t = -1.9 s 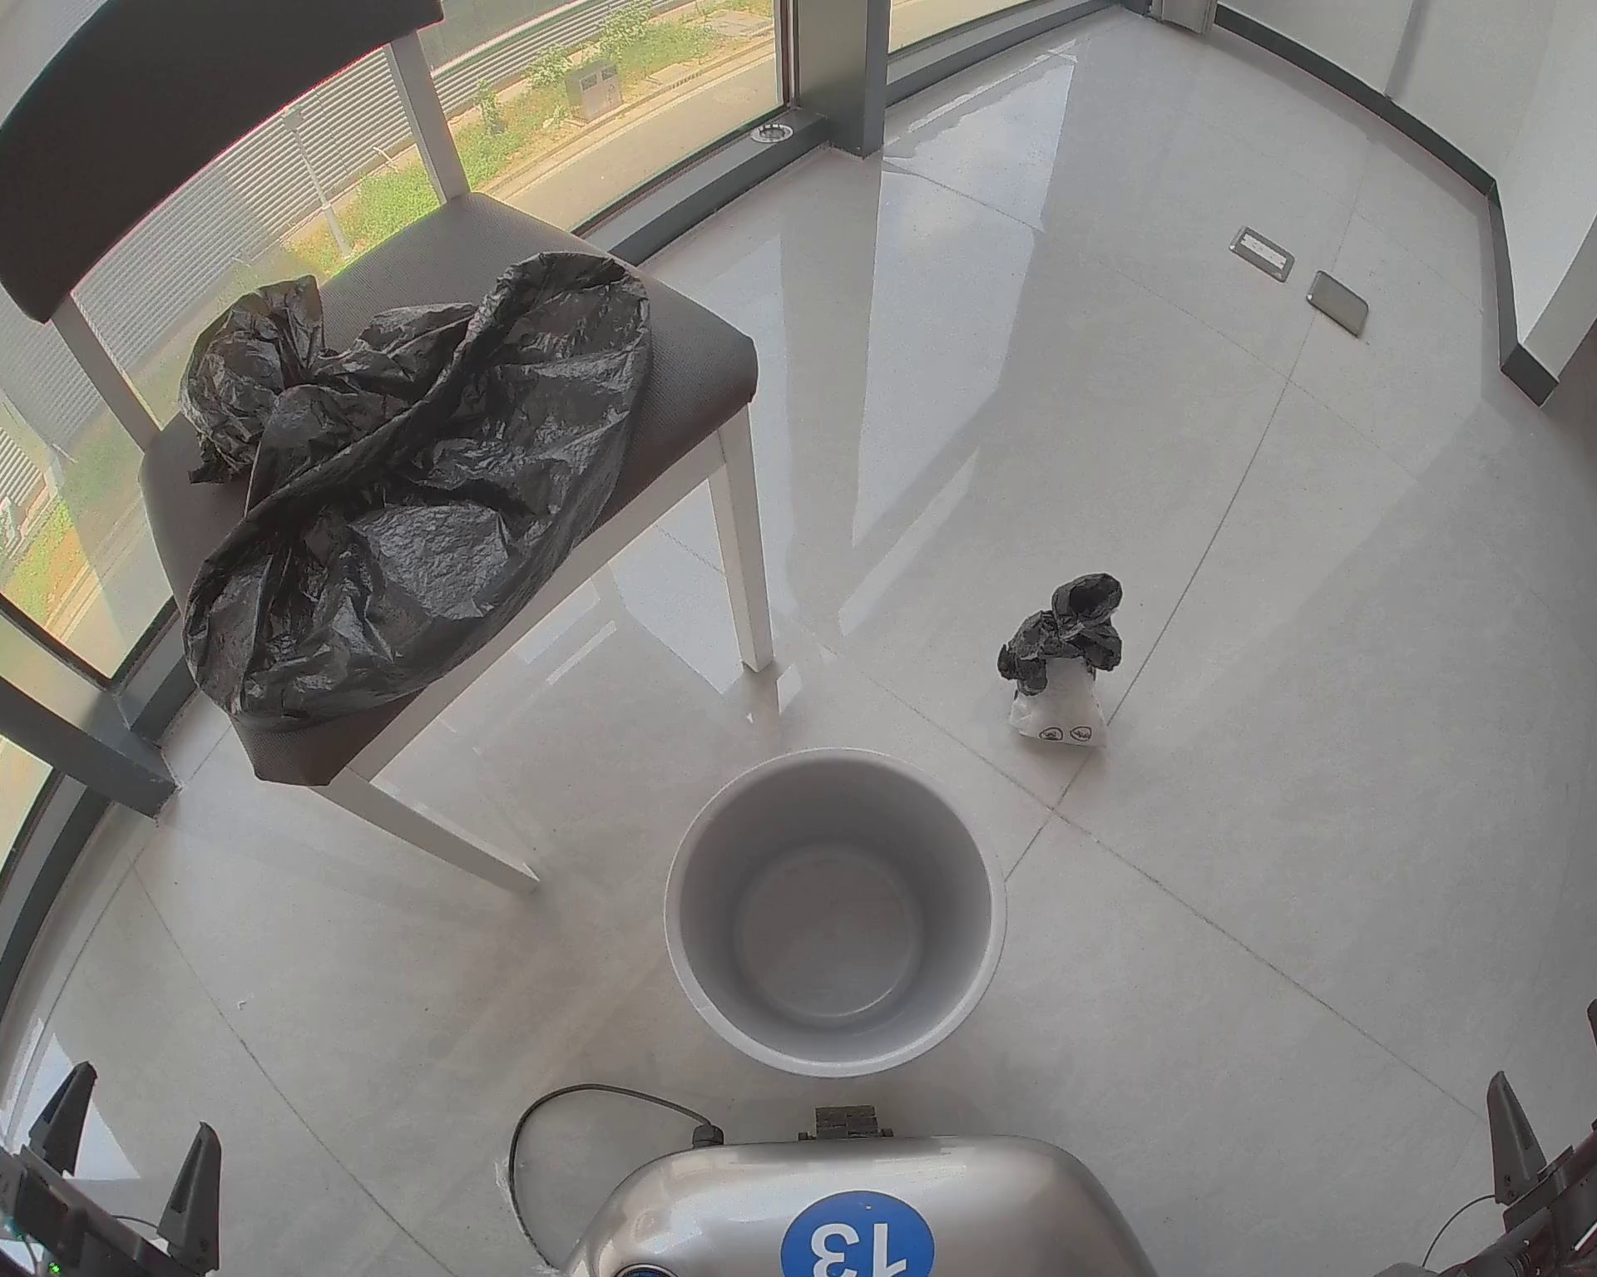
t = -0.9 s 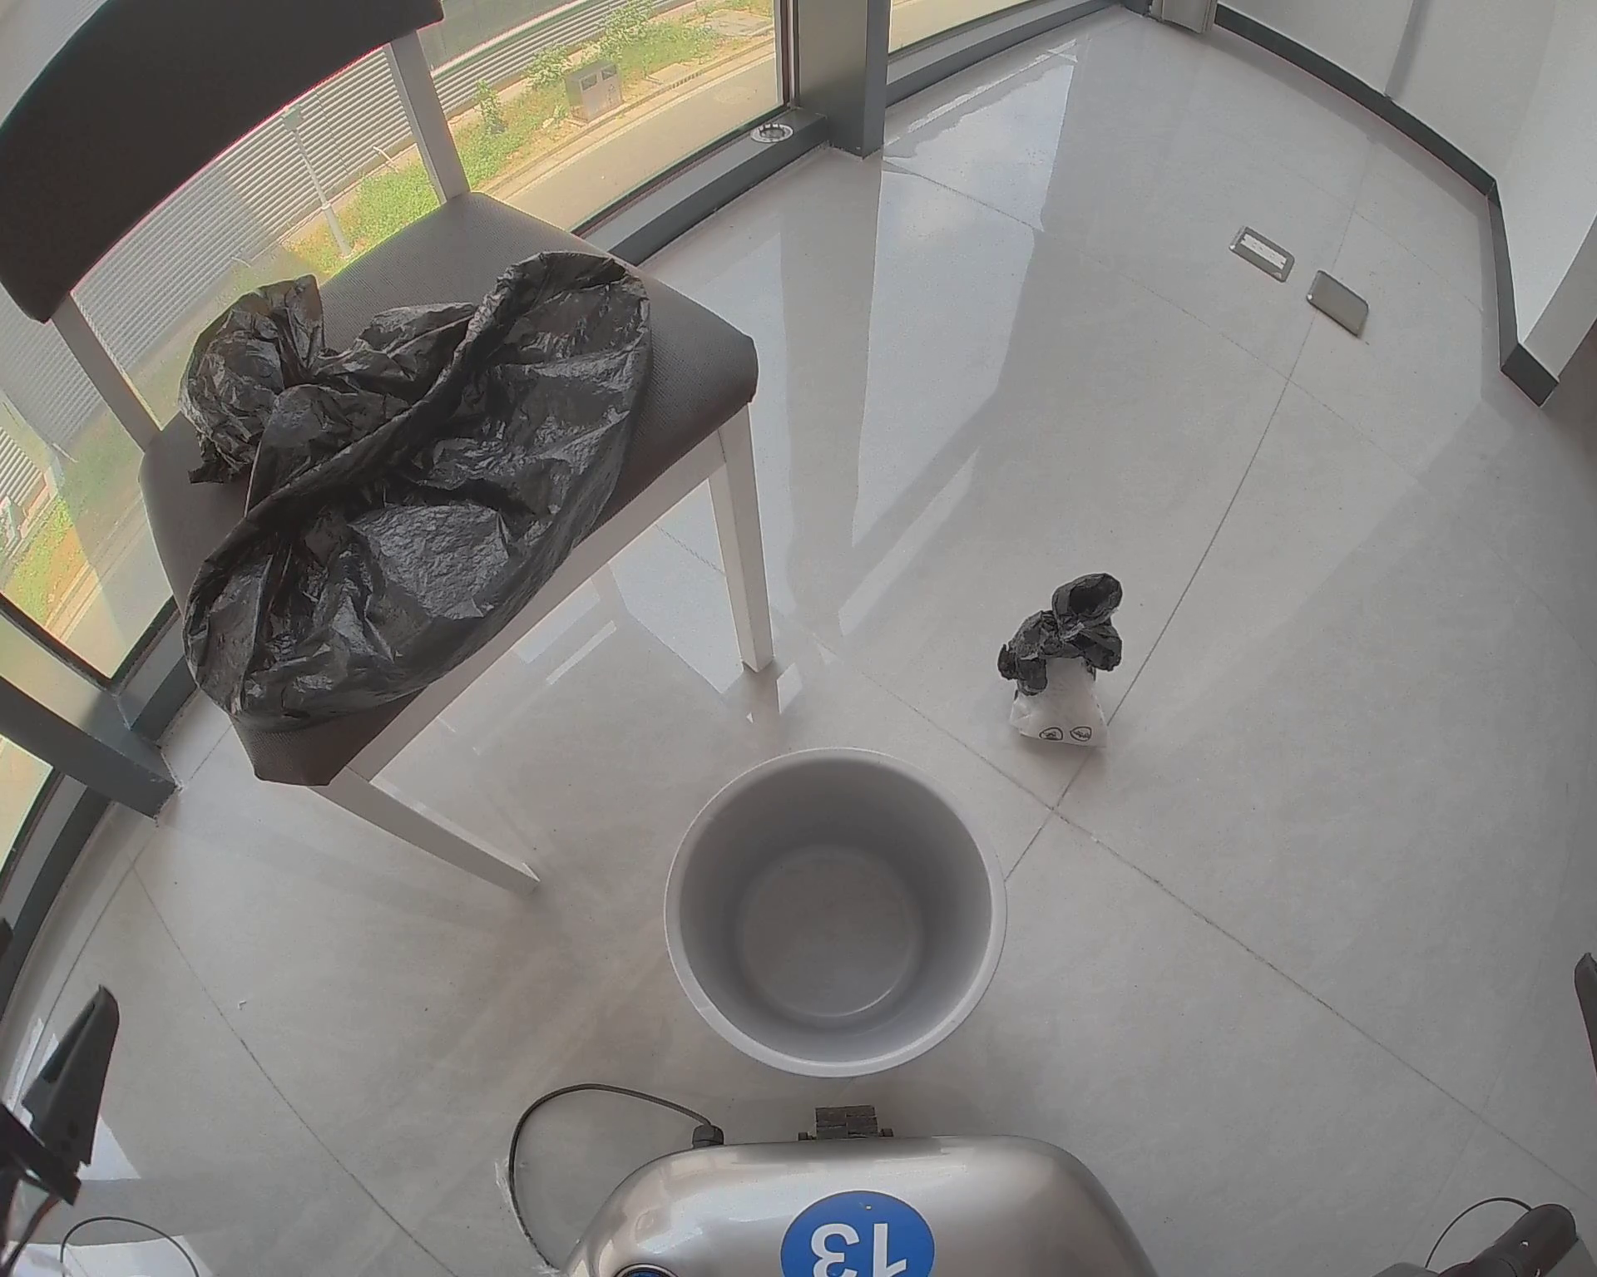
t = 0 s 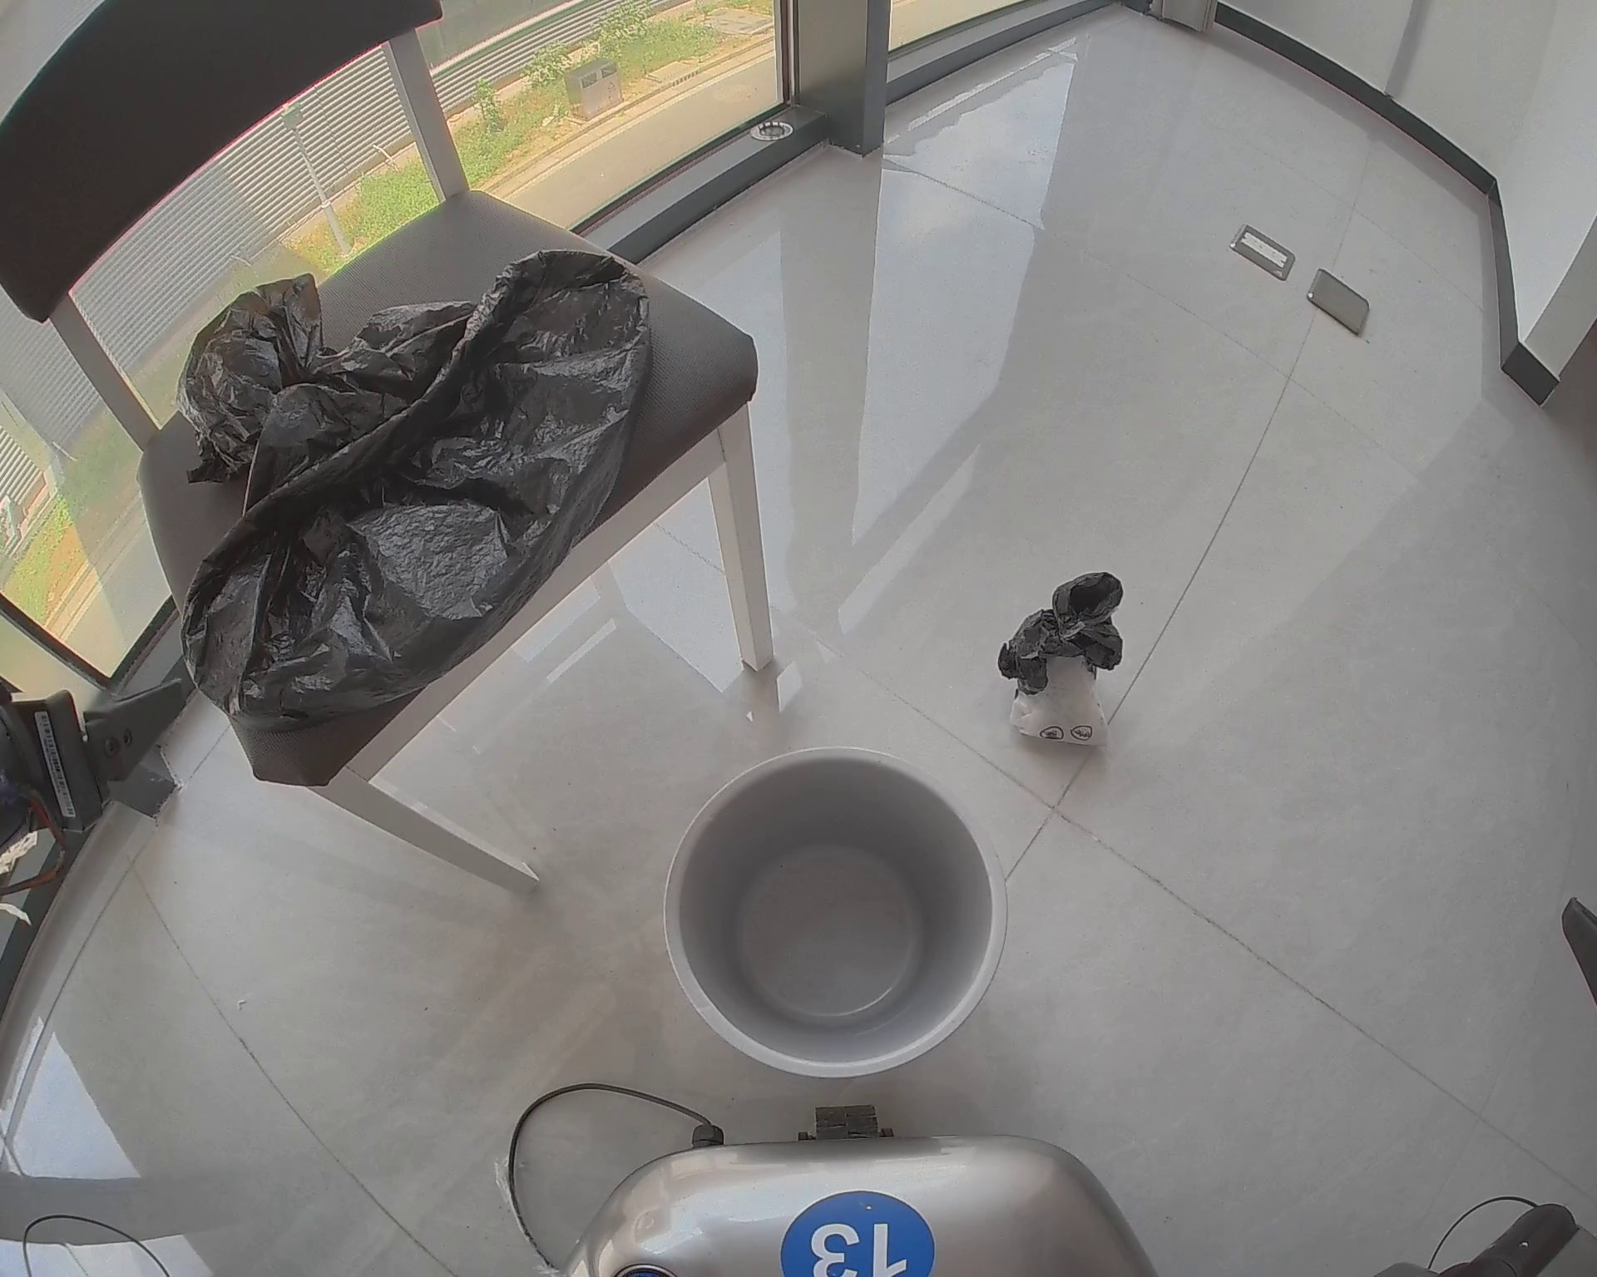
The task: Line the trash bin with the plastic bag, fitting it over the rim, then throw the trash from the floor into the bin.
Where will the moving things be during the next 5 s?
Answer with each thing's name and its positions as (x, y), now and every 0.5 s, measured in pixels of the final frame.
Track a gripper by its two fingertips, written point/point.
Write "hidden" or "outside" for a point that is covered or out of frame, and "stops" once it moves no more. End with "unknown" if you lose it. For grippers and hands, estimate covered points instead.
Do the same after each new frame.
black plastic bin liner: (412, 479) (412, 479) (412, 479) (412, 479) (412, 479) (408, 482) (404, 486) (474, 436) (484, 456) (513, 445) (568, 408)
robot's left gripper: (71, 703)/(181, 699) (121, 699)/(234, 690) (147, 683)/(263, 666) (183, 639)/(301, 618) (196, 642)/(313, 621) (249, 640)/(263, 638) (236, 646)/(244, 645) (290, 528)/(298, 526) (291, 502)/(300, 500) (322, 361)/(332, 357) (471, 121)/(485, 112)
robot's right gripper: (1573, 904)/outside (1572, 906)/outside (1578, 907)/outside (1595, 895)/outside outside outside (1595, 911)/outside outside (1595, 920)/outside (1533, 843)/(1588, 768) (1407, 830)/(1473, 739)

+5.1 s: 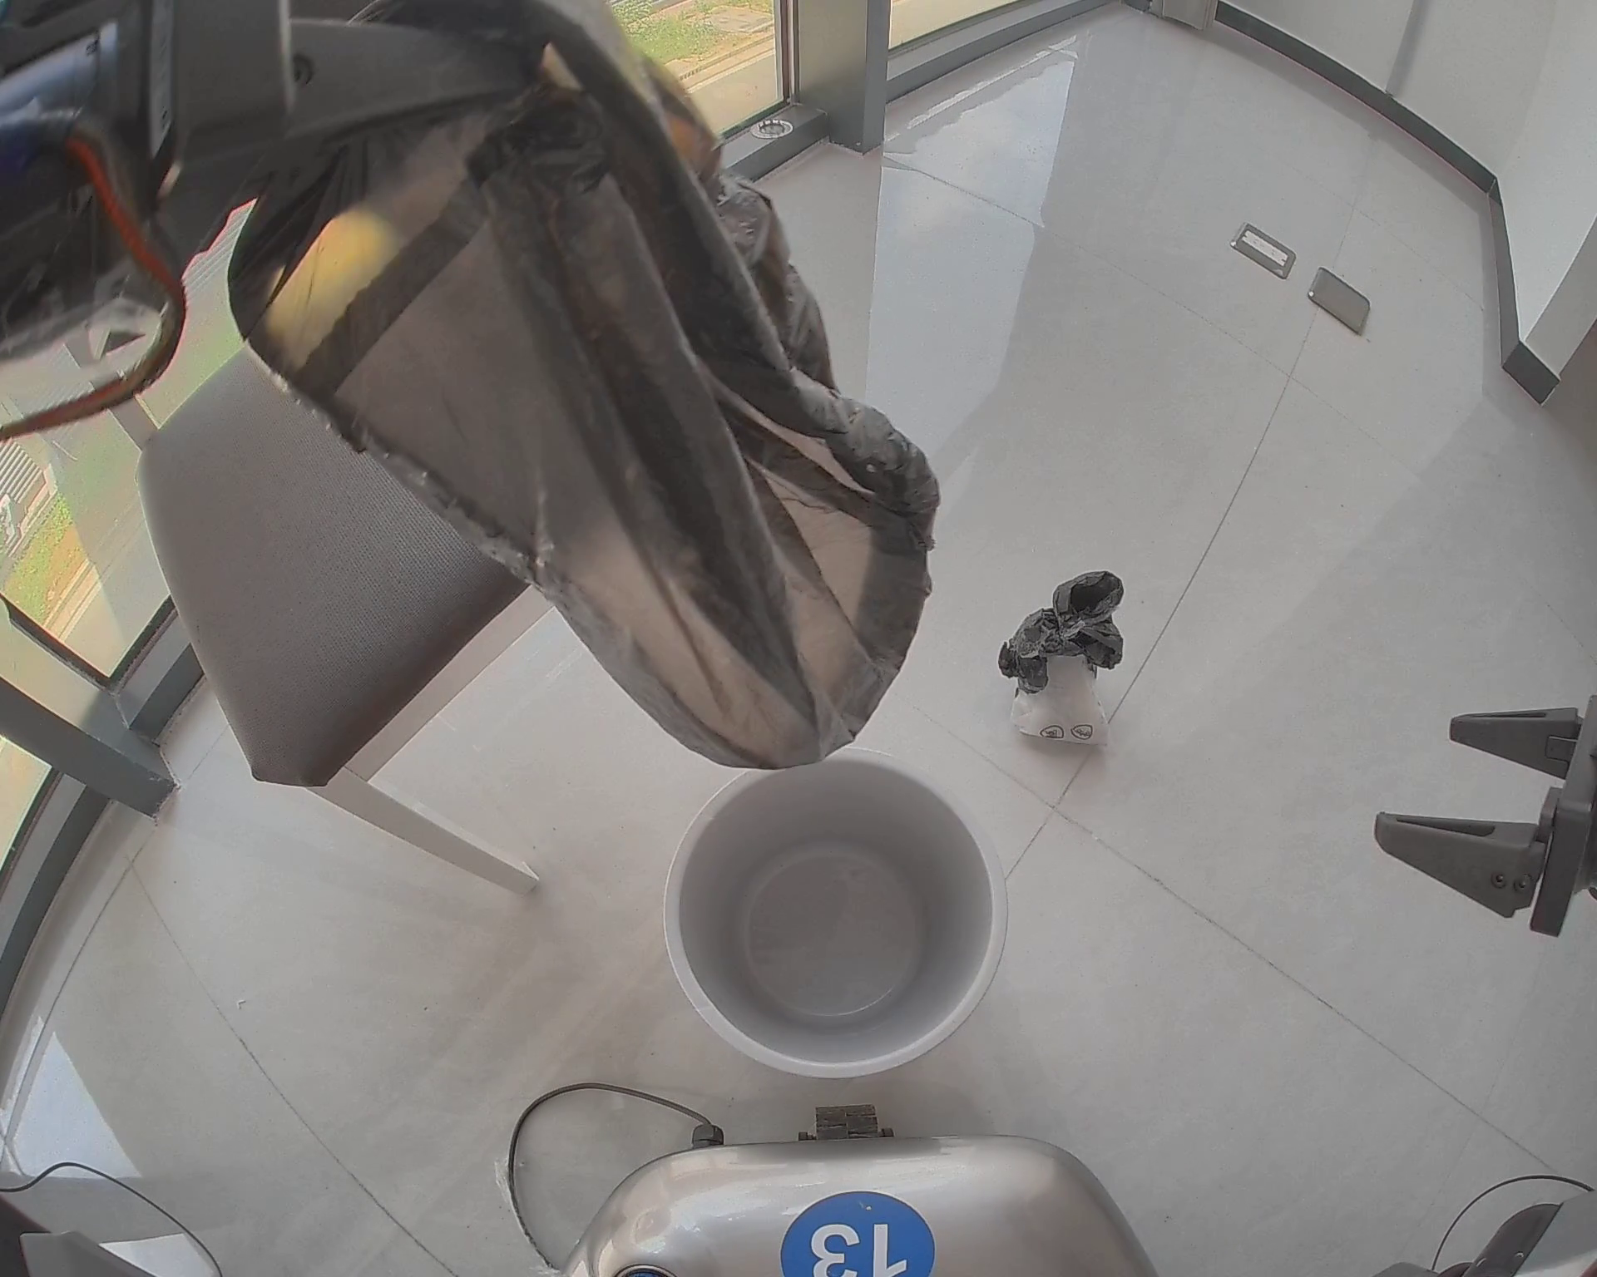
black plastic bin liner: (599, 379) (741, 311) (831, 297) (882, 291) (914, 319) (866, 481) (818, 643) (786, 703) (831, 913) (856, 1015) (875, 1045)
robot's left gripper: (518, 75)/(534, 65) outside outside outside outside outside (700, 487)/(717, 489) (581, 644)/(596, 649) (521, 847)/(531, 853) (575, 981)/(585, 987) (642, 1039)/(652, 1044)
robot's right gripper: (1383, 824)/(1454, 736) (1283, 738)/(1366, 662) (1155, 632)/(1255, 571) (1075, 555)/(1180, 507) (1009, 551)/(1119, 508) (1056, 551)/(1062, 549) (1064, 718)/(1069, 715) (1064, 779)/(1070, 774) (1137, 989)/(1141, 983) (1129, 1094)/(1133, 1088) (1092, 1104)/(1096, 1099)

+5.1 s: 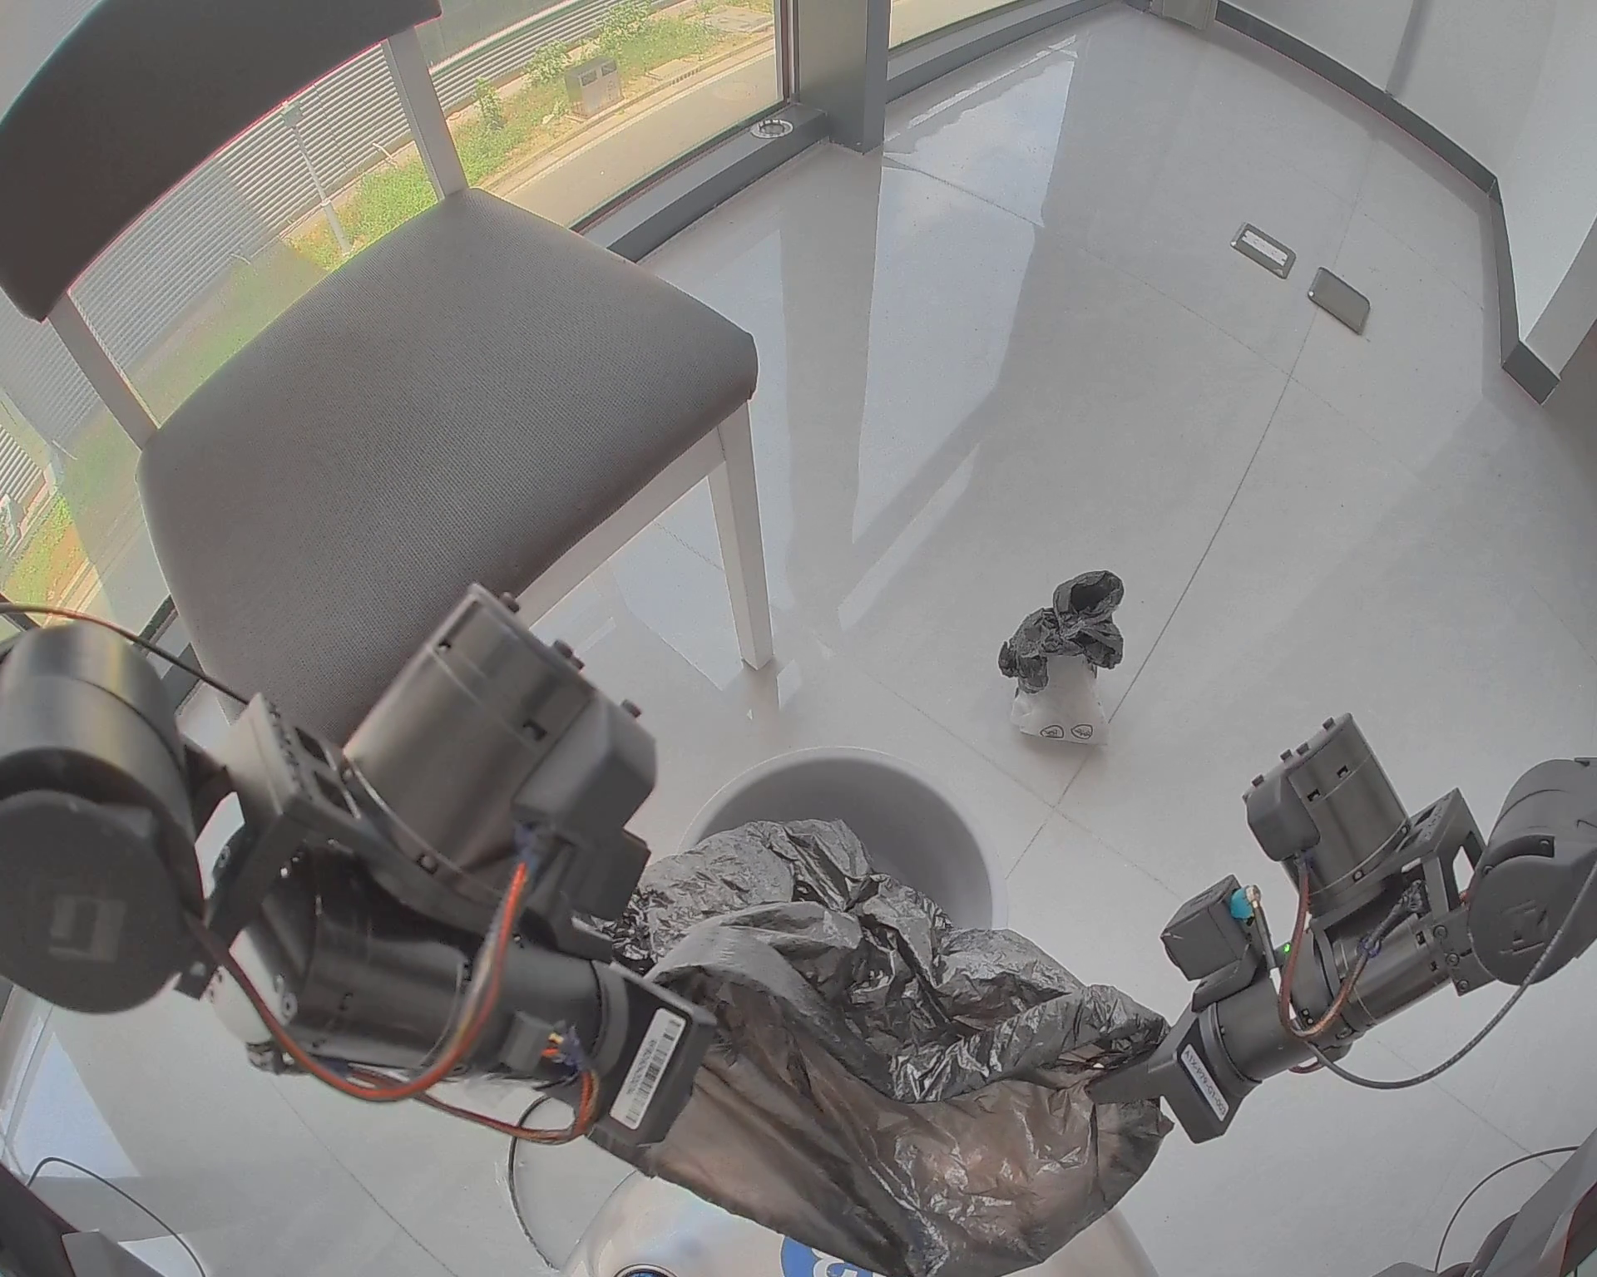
black plastic bin liner: (878, 1048) (933, 983) (918, 953) (868, 915) (846, 907) (838, 942) (826, 965) (807, 959) (808, 933) (806, 914) (798, 907)
robot's left gripper: (669, 1033)/(679, 1039) (772, 932)/(781, 935) (720, 899)/(728, 900) (681, 847)/(689, 849) (628, 842)/(635, 844) (595, 920)/(603, 922) (594, 940)/(601, 943) (594, 940)/(601, 943) (640, 833)/(648, 835) (655, 776)/(663, 777) (657, 738)/(665, 739)
robot's right gripper: (1094, 1097)/(1098, 1092) (1143, 1019)/(1147, 1015) (1117, 949)/(1121, 946) (1040, 902)/(1045, 899) (1028, 892)/(1033, 890) (1035, 929)/(1040, 926) (1039, 966)/(1044, 963) (1009, 973)/(1064, 938) (988, 950)/(1079, 895) (995, 938)/(1086, 879) (967, 959)/(1060, 889)

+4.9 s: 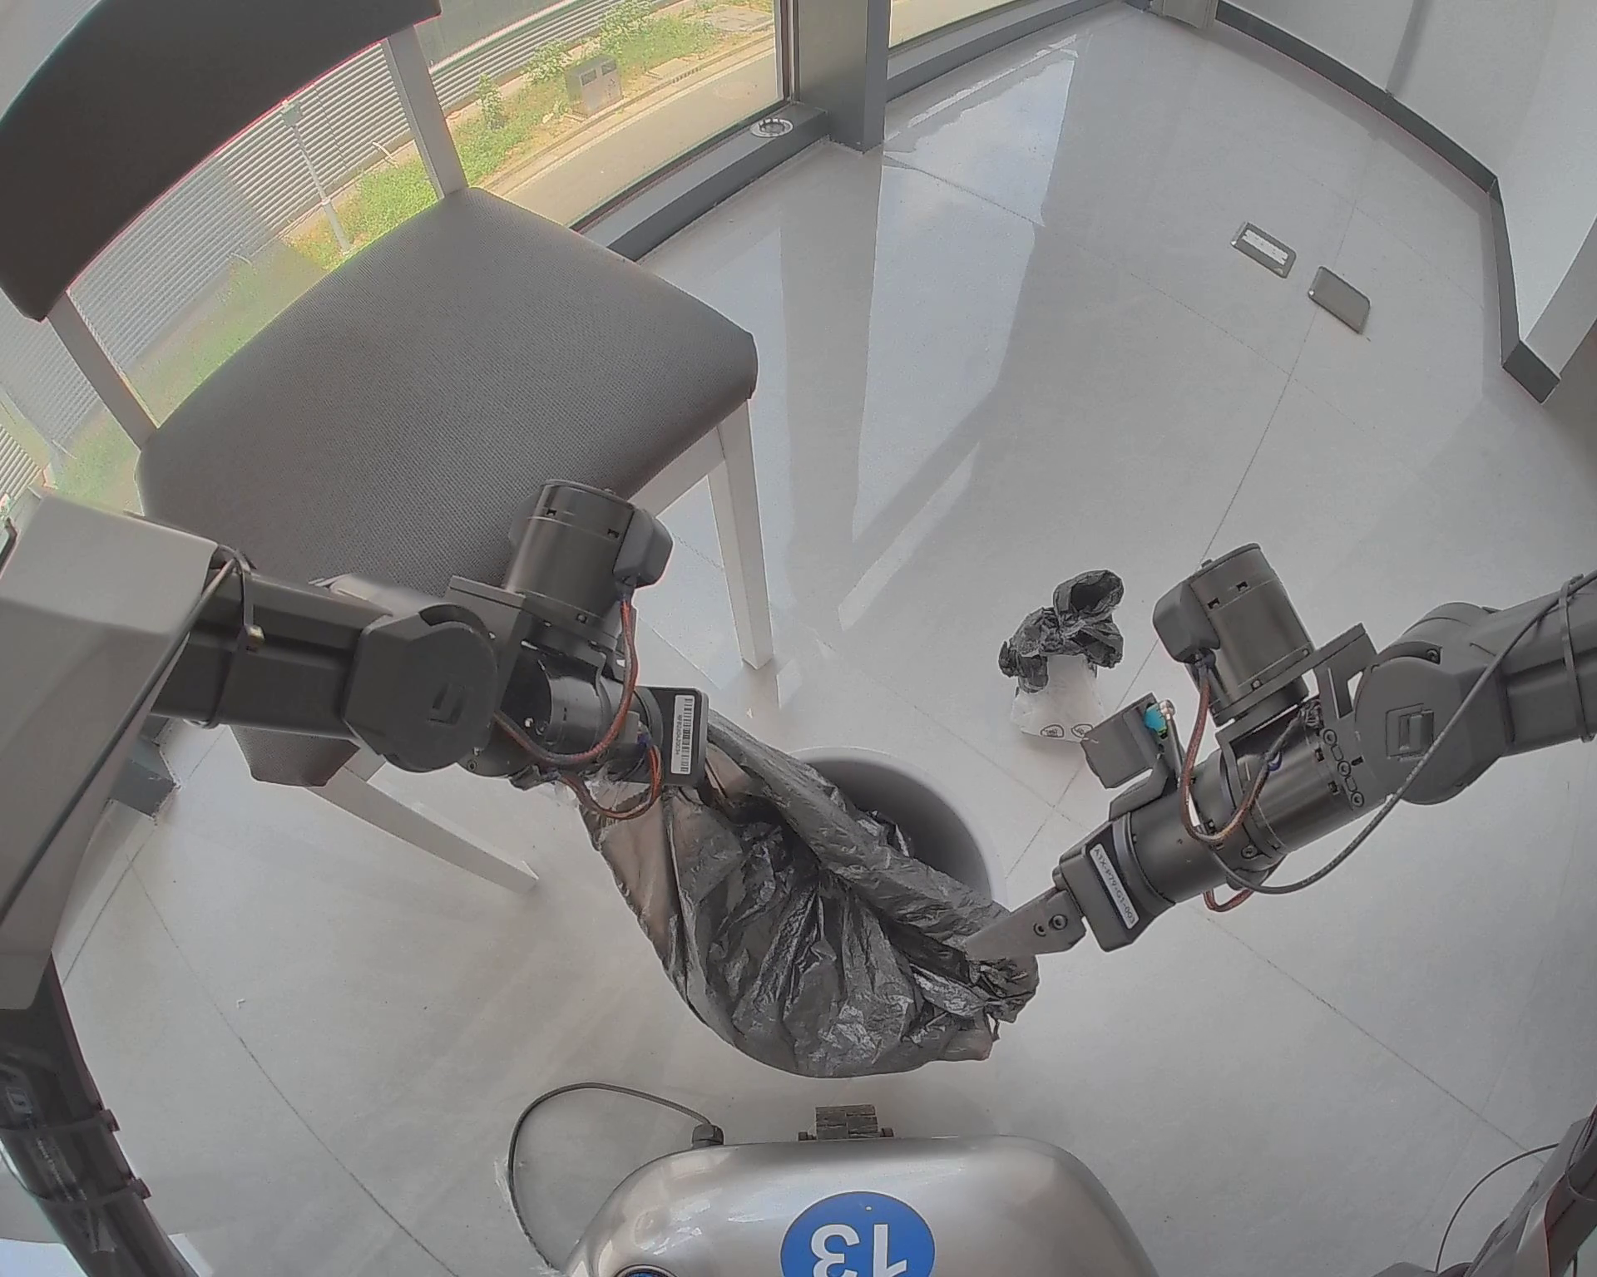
black plastic bin liner: (798, 908) (796, 903) (806, 909) (821, 923) (821, 923) (821, 925) (827, 927) (843, 900) (861, 900) (863, 908) (847, 916)
robot's left gripper: (658, 746)/(666, 747) (658, 728)/(666, 729) (598, 718)/(723, 721) (578, 687)/(721, 684) (579, 637)/(730, 633) (584, 608)/(735, 604) (592, 631)/(742, 630) (595, 687)/(743, 693) (603, 722)/(750, 733) (609, 724)/(758, 737) (618, 726)/(767, 740)
robot's right gripper: (974, 950)/(1066, 883) (953, 981)/(1045, 904) (950, 977)/(1043, 899) (931, 983)/(1002, 871) (881, 993)/(948, 884) (869, 975)/(924, 892) (919, 932)/(922, 928) (984, 848)/(987, 844) (1020, 804)/(1023, 801) (1048, 826)/(1063, 808) (1034, 865)/(1118, 778)

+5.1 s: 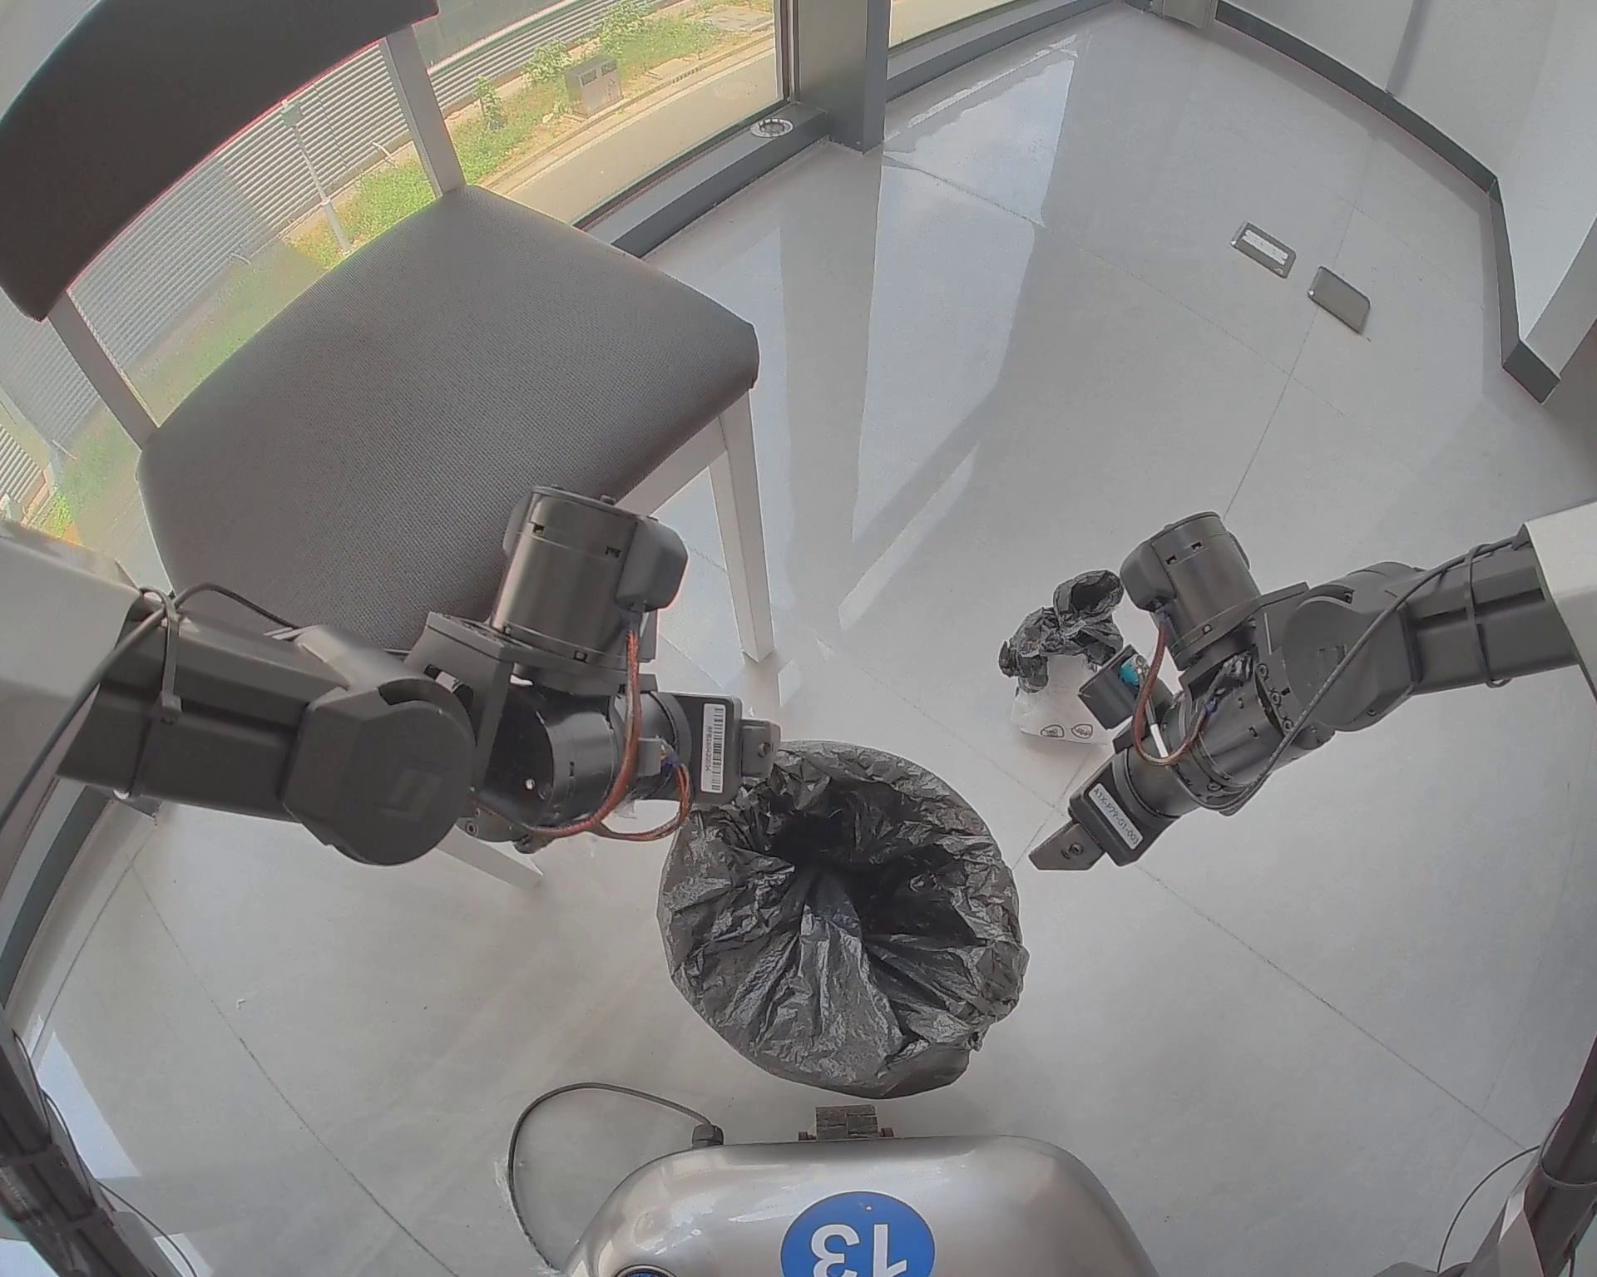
black plastic bin liner: (843, 918) (843, 918) (843, 918) (843, 918) (843, 927) (843, 960) (846, 975) (846, 975) (846, 975) (846, 975) (845, 954)
black and white trash bundle: (1061, 661) (1061, 661) (1061, 661) (1061, 661) (1062, 668) (1066, 693) (1068, 708) (1068, 708) (1079, 702) (1098, 692) (1134, 668)
robot's left gripper: (623, 730)/(774, 746) (624, 701)/(774, 768) (637, 687)/(789, 762) (645, 616)/(803, 684) (650, 563)/(819, 612) (666, 580)/(835, 625) (680, 576)/(851, 623) (679, 557)/(852, 597) (679, 552)/(853, 591) (682, 608)/(853, 656) (678, 707)/(845, 766)
robot's right gripper: (1038, 859)/(1126, 775) (1069, 840)/(1163, 758) (1219, 806)/(1305, 728) (1155, 684)/(1241, 641) (1055, 682)/(1142, 642) (1070, 693)/(1157, 653) (1070, 701)/(1154, 663) (1053, 706)/(1134, 669) (1077, 694)/(1088, 690) (1098, 678)/(1102, 676) (1162, 661)/(1166, 658)

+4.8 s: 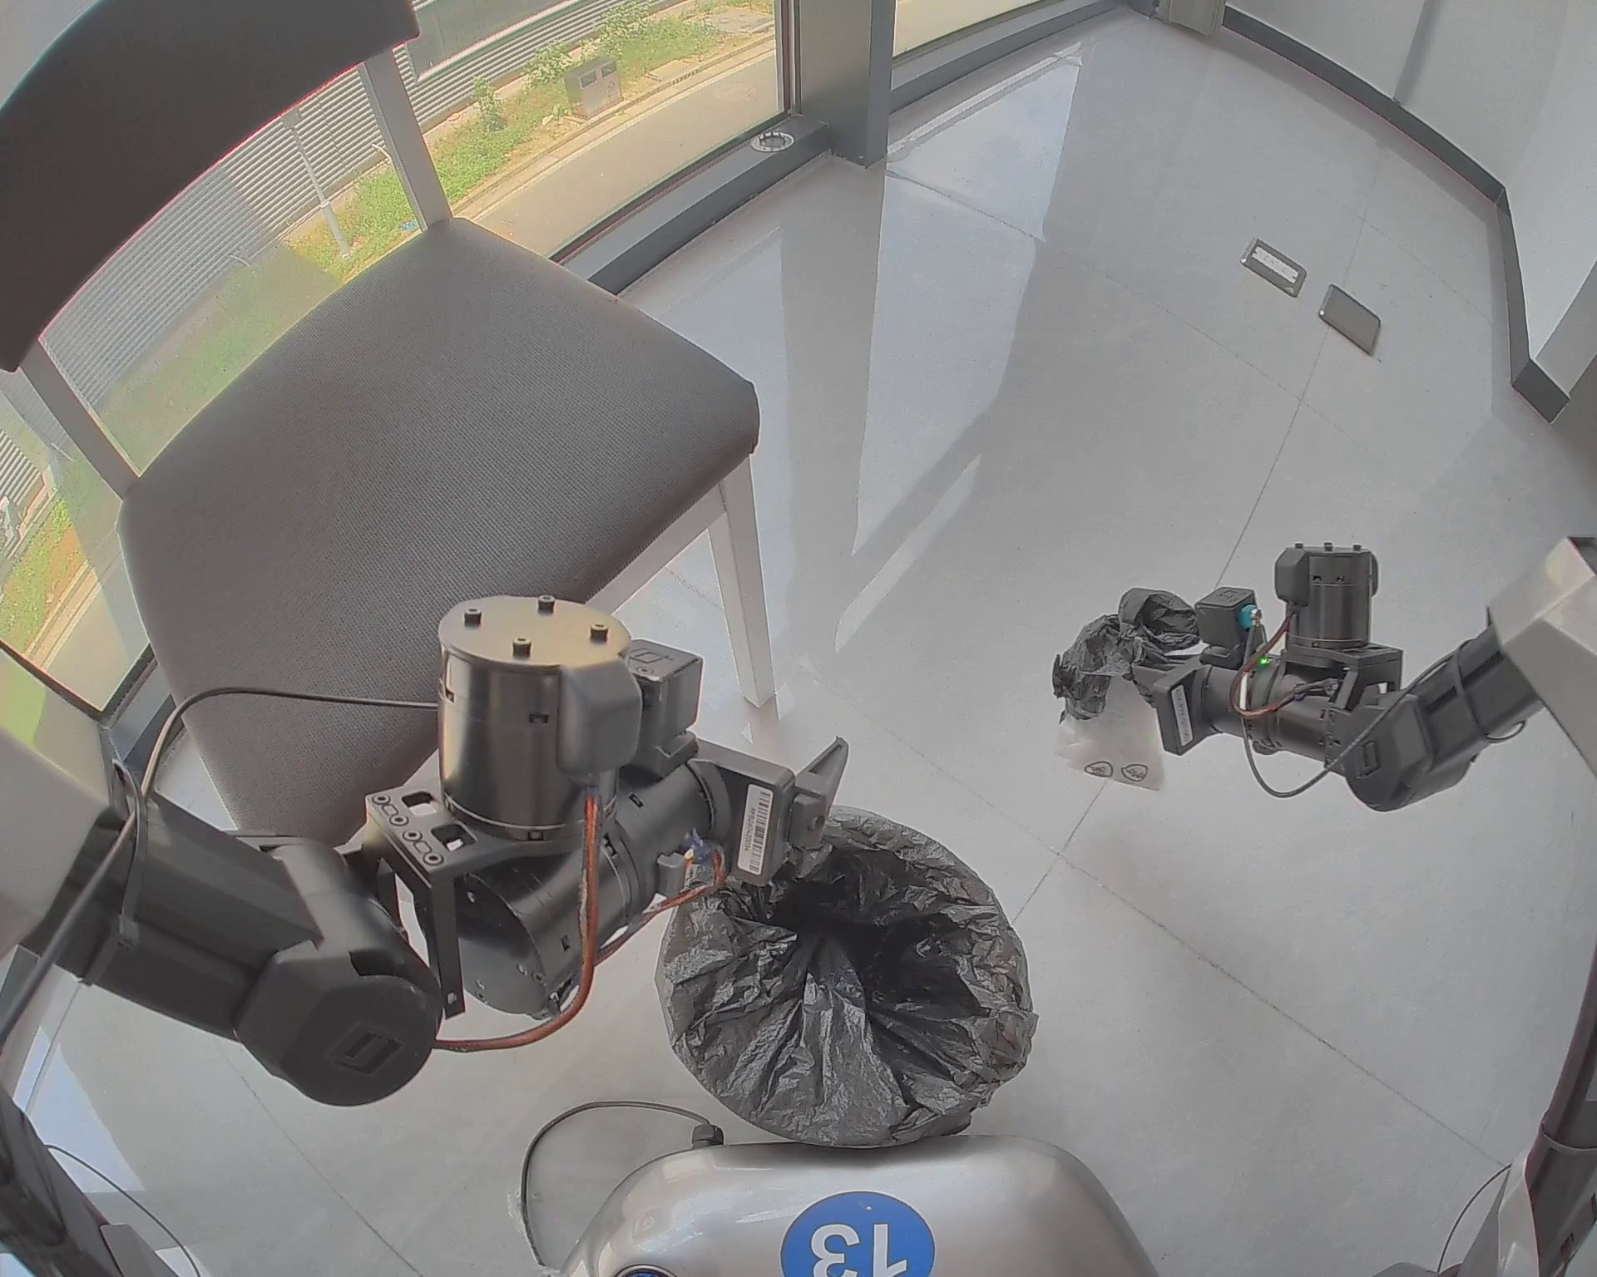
black plastic bin liner: (846, 975) (843, 923) (843, 853) stops
black and white trash bundle: (1118, 688) (1158, 638) (1105, 574) (1018, 652) (937, 719) (873, 752) (844, 770) (852, 793) (853, 803) stops
robot's left gripper: (674, 700)/(839, 757) (677, 704)/(848, 762) (656, 718)/(828, 769) (566, 742)/(733, 793) (478, 700)/(638, 762) (471, 696)/(630, 763) (482, 675)/(643, 742) (480, 698)/(639, 767) (371, 755)/(520, 815) (217, 772)/(364, 831) (10, 910)/(140, 983)
robot's right gripper: (1135, 674)/(1140, 672) (1180, 625)/(1185, 622) (1126, 560)/(1131, 557) (1035, 641)/(1040, 637) (951, 730)/(956, 724) (877, 745)/(882, 741) (810, 780)/(875, 724) (798, 802)/(903, 716) (1055, 744)/(1169, 697) (1339, 705)/(1437, 678) (1502, 825)/(1581, 777)

